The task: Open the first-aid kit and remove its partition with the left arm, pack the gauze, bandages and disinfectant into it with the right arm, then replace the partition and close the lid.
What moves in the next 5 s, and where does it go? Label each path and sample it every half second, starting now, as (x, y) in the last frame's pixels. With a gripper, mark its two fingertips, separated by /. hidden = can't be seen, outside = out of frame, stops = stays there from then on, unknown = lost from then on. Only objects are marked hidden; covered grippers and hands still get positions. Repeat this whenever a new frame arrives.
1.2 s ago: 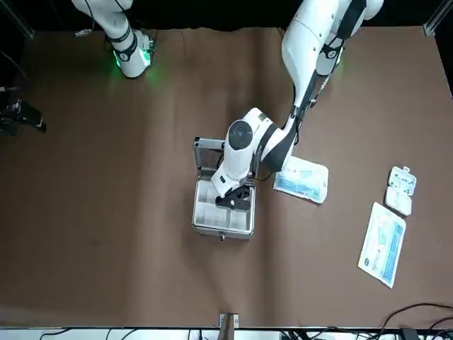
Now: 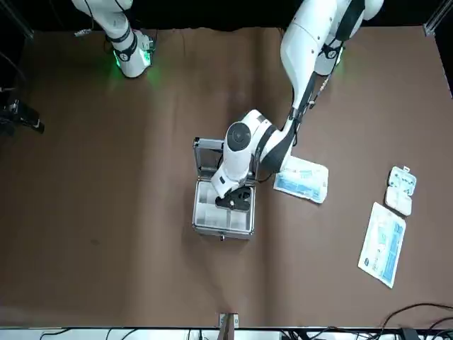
silver first-aid kit with hinged lid: (225, 190) (225, 190) (225, 190) (225, 191) (225, 191) (225, 191) (225, 191) (225, 195) (224, 201) (224, 207) (224, 208)
right gripper: (228, 205)/(232, 206) (226, 204)/(234, 205) (228, 195)/(237, 196) (234, 179)/(243, 180) (242, 149)/(251, 150) (240, 134)/(246, 134) (232, 148)/(236, 148) (236, 157)/(240, 158) (245, 164)/(249, 164) (254, 170)/(258, 170) (307, 159)/(310, 163)

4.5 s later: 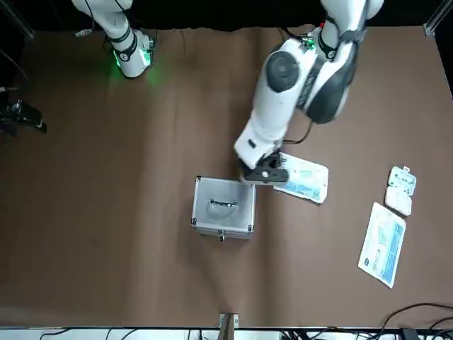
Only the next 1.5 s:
right gripper: (254, 170)/(258, 171) (311, 158)/(314, 162) (361, 144)/(363, 151) (388, 134)/(389, 140)

